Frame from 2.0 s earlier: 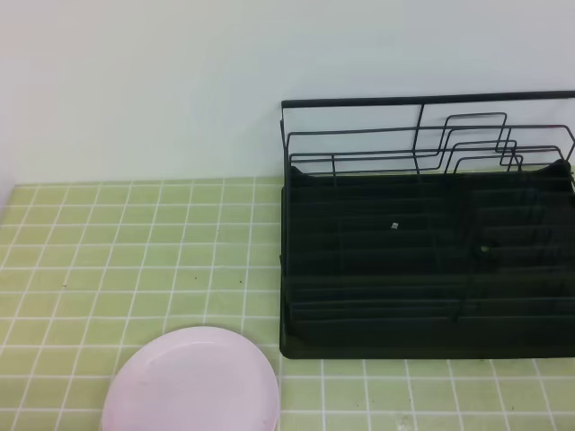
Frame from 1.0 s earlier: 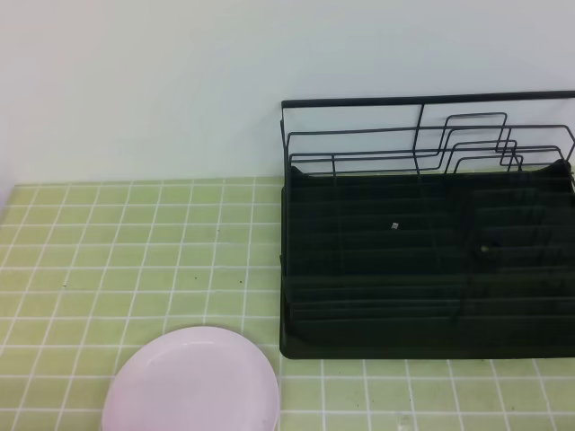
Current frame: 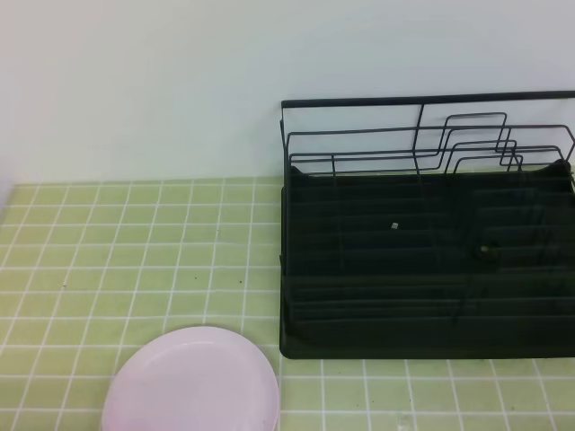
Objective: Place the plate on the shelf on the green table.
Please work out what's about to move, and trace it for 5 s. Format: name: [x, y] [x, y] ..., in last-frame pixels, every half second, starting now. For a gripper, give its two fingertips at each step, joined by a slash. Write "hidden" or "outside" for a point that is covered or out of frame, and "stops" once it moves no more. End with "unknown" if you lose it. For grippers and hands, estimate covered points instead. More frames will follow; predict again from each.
left gripper: outside outside outside outside outside [30, 353]/[16, 429] [69, 311]/[70, 367] [93, 304]/[109, 326] [104, 334]/[119, 350] [118, 364]/[132, 367] [127, 372]/[141, 354]

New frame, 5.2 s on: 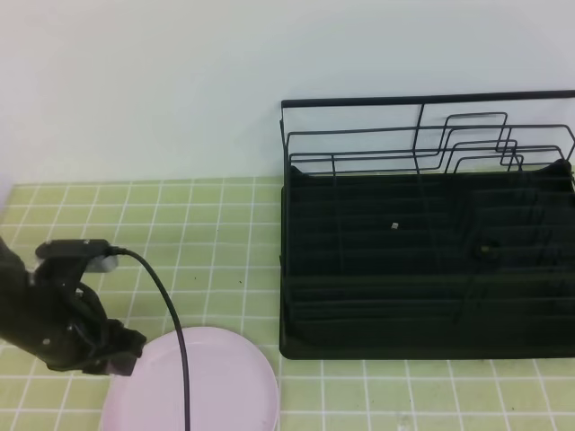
pale pink plate: [190, 400] [190, 400] [191, 400] [197, 396] [204, 369] [178, 302] [230, 253] [318, 265] [381, 295] [427, 313] [481, 274]
left gripper: [128, 370]/[144, 341] [121, 370]/[138, 337] [135, 381]/[150, 341] [134, 383]/[153, 342] [134, 354]/[153, 313] [101, 275]/[119, 243] [132, 214]/[145, 207] [202, 209]/[215, 219] [250, 227]/[268, 241] [274, 219]/[303, 255] [265, 199]/[303, 258]
right gripper: outside outside outside outside outside outside outside [491, 294]/[497, 314] [492, 286]/[499, 304] [502, 279]/[508, 293] [514, 280]/[520, 294]

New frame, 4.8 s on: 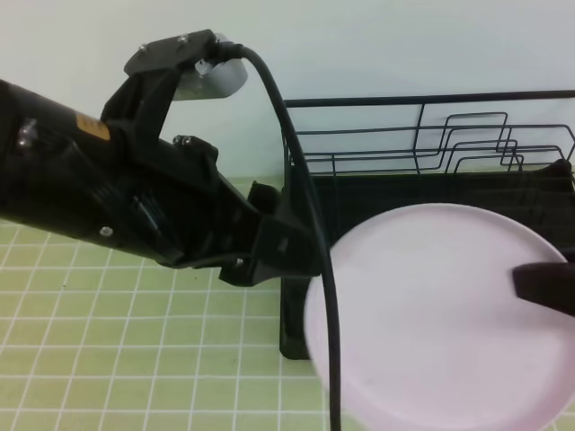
pale pink plate: [447, 321] [532, 203] [547, 107] [527, 118] [517, 135] [506, 153] [511, 189] [505, 194] [505, 194] [505, 193] [500, 181]
left gripper: [278, 196]/[319, 257] [246, 203]/[279, 259] [218, 229]/[250, 286] [218, 231]/[252, 289] [218, 231]/[252, 289] [218, 230]/[252, 286] [218, 230]/[252, 286] [217, 241]/[249, 299] [221, 248]/[255, 309] stops
right gripper: [514, 280]/[520, 294] outside outside outside outside [566, 171]/[571, 144] [555, 164]/[568, 154] outside [552, 168]/[571, 181] [530, 186]/[557, 220] [528, 182]/[548, 215]

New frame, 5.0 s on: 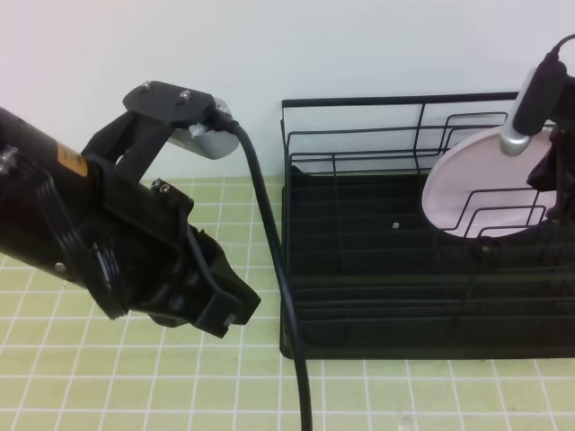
left gripper: [221, 248]/[255, 310] [205, 242]/[203, 326] [189, 236]/[151, 342] [188, 331]/[155, 414] [192, 358]/[160, 429] [174, 320]/[152, 415] outside outside outside outside outside

